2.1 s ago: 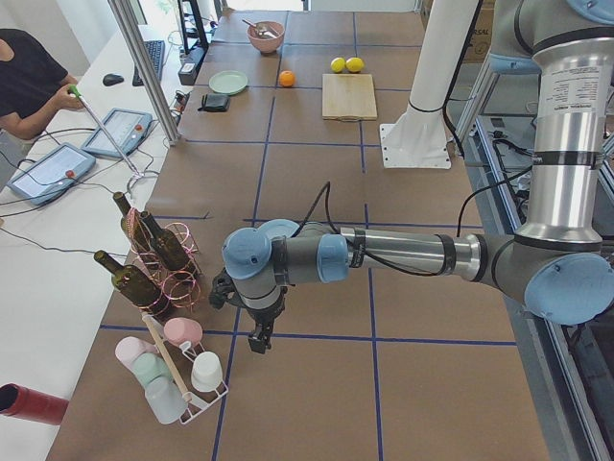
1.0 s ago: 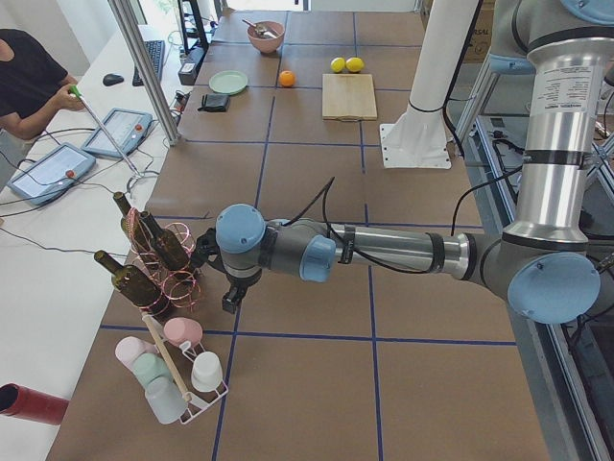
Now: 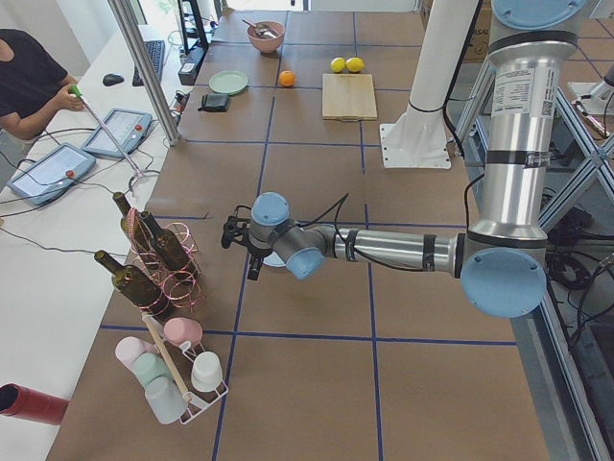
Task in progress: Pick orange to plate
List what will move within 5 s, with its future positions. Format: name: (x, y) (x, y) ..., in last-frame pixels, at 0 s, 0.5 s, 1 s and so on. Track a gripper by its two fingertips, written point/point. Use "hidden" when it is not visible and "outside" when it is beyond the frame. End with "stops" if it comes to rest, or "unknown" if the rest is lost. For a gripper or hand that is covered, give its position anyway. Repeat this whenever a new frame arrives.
light blue plate: (279, 243) (279, 243) (279, 243) (279, 243) (274, 227) (265, 202) (262, 174) (273, 144) (278, 136) (280, 141) (281, 144)
robot's left gripper: (252, 275)/(259, 249) (262, 273)/(266, 251) (265, 274)/(268, 255) (268, 271)/(270, 259) (270, 260)/(270, 259) (270, 238)/(270, 237) (258, 183)/(258, 182) (279, 150)/(279, 150) (287, 152)/(286, 151) (287, 155)/(283, 142) (282, 149)/(276, 128)
robot's right gripper: (290, 6)/(289, 0) (290, 6)/(289, 0) (289, 5)/outside (289, 5)/outside (288, 5)/outside (283, 5)/outside (279, 18)/(281, 13) (278, 40)/(282, 34) (278, 50)/(282, 44) (280, 55)/(283, 48) (279, 70)/(282, 61)

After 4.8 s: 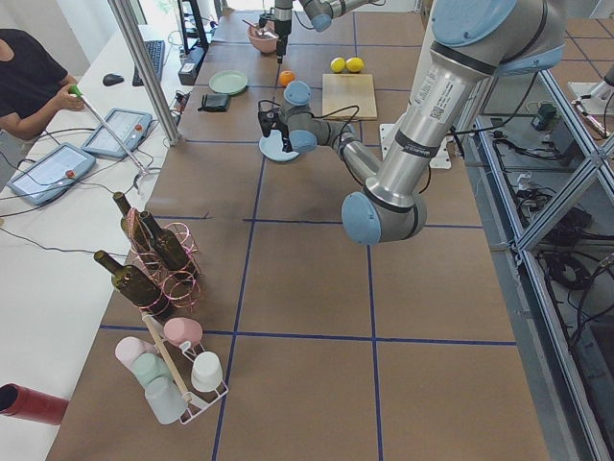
robot's left gripper: (284, 150)/(277, 129) (281, 149)/(275, 128) (279, 149)/(273, 127) (279, 148)/(273, 127) (279, 148)/(273, 126) (278, 148)/(273, 127) (277, 160)/(276, 138) (262, 184)/(267, 162) (257, 194)/(264, 172) (259, 200)/(267, 178) (261, 209)/(270, 188)
robot's right gripper: (279, 64)/(282, 56) (281, 76)/(284, 66) (282, 80)/(285, 69) (284, 83)/(286, 72) (285, 85)/(287, 74) (281, 78)/(282, 70) (271, 68)/(275, 63) (276, 87)/(280, 82) (280, 118)/(284, 111) (283, 139)/(286, 130) (282, 139)/(286, 128)

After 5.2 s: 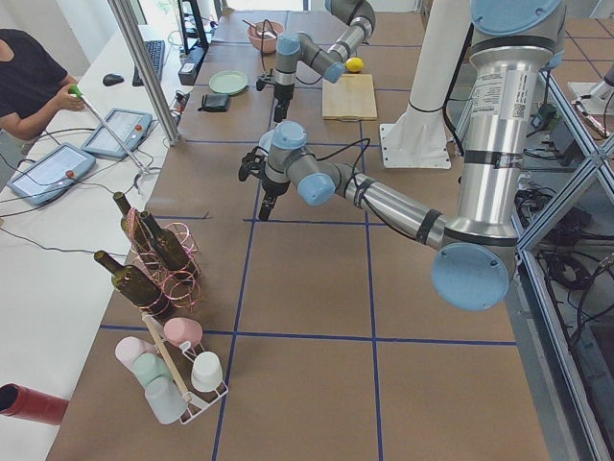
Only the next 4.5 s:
robot's left gripper: (263, 218)/(272, 197) (259, 238)/(269, 216) (244, 273)/(261, 249) (244, 310)/(263, 282) (253, 326)/(269, 295) (255, 330)/(271, 298) stops
robot's right gripper: (278, 131)/(283, 121) (274, 93)/(276, 82) (279, 57)/(277, 47) (291, 29)/(288, 21) (297, 15)/(295, 10) (298, 7)/(296, 1) (303, 4)/outside stops

